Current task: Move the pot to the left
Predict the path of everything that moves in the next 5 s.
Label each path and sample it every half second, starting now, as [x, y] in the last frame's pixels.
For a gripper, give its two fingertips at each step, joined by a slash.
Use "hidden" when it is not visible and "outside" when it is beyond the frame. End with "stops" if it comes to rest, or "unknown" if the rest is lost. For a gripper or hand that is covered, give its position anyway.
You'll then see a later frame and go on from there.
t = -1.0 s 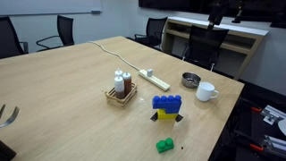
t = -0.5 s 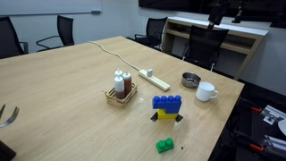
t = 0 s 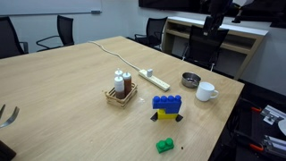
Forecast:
small steel pot: [191, 80] [191, 80] [191, 80] [191, 80] [191, 80] [191, 80] [191, 80] [191, 80] [191, 80] [193, 78] [191, 74]
gripper: [213, 35]/[206, 39] [205, 51]/[198, 55] [204, 52]/[197, 56] [199, 65]/[193, 69] [198, 71]/[192, 76] [198, 73]/[192, 78] [191, 77]/[184, 83] [188, 79]/[181, 85] [186, 80]/[182, 84] [186, 79]/[186, 79] [186, 76]/[186, 77]

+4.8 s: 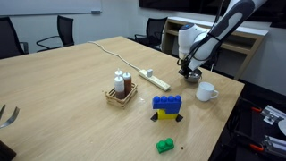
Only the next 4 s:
small steel pot: [193, 75] [188, 73] [179, 77] [169, 80] [160, 85] [153, 88] [153, 90] stops
gripper: [187, 77]/[186, 78] [183, 75]/[182, 76] [174, 77]/[174, 78] [167, 82]/[167, 83] [160, 88]/[160, 89] [157, 93]/[158, 94] [157, 92]/[157, 93] [158, 90]/[162, 96] [159, 79]/[164, 87]

